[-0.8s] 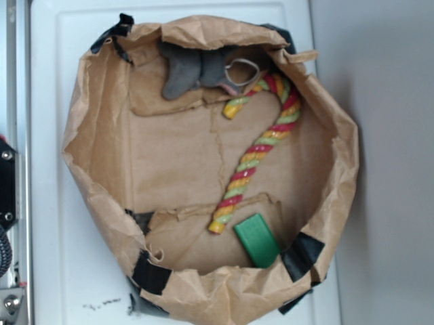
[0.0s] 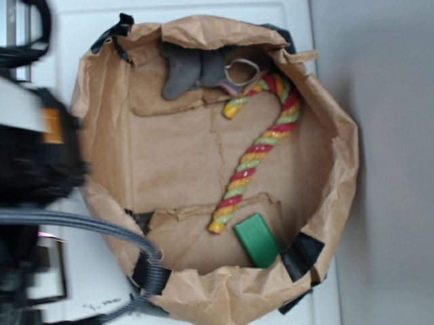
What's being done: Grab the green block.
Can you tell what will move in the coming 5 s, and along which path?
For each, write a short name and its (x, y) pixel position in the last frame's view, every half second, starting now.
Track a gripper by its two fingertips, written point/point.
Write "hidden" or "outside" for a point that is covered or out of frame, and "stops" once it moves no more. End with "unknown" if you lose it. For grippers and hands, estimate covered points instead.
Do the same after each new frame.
black robot gripper: outside outside (159, 152)/(261, 146) (173, 151)/(268, 140) (197, 148)/(279, 130) (216, 145)/(288, 123) (217, 144)/(290, 124) (217, 145)/(290, 126) (212, 153)/(282, 131) (204, 168)/(273, 143) (191, 205)/(262, 178)

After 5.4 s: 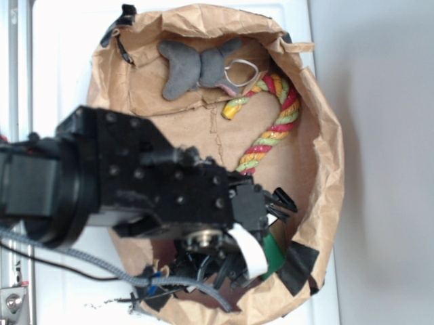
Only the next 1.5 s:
black robot gripper: (180, 234)/(254, 207) (197, 239)/(271, 226) (223, 248)/(290, 231) (235, 252)/(299, 232)

